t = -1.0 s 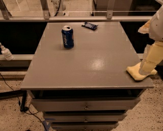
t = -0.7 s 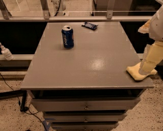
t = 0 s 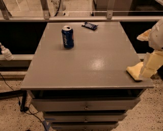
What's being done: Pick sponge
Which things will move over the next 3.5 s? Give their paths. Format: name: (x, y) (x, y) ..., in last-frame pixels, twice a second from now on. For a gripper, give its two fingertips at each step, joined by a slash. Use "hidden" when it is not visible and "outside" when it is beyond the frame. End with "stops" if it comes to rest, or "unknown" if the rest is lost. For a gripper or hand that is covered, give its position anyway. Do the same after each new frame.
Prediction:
yellow sponge: (141, 71) (141, 71) (141, 71) (141, 71) (141, 71) (140, 71) (140, 71) (139, 55)
robot gripper: (138, 38)/(141, 78) (138, 41)/(143, 78) (139, 47)/(145, 80) (141, 54)/(146, 84) (140, 60)/(145, 85) (139, 62)/(143, 81) (140, 63)/(142, 80) (139, 47)/(140, 64)

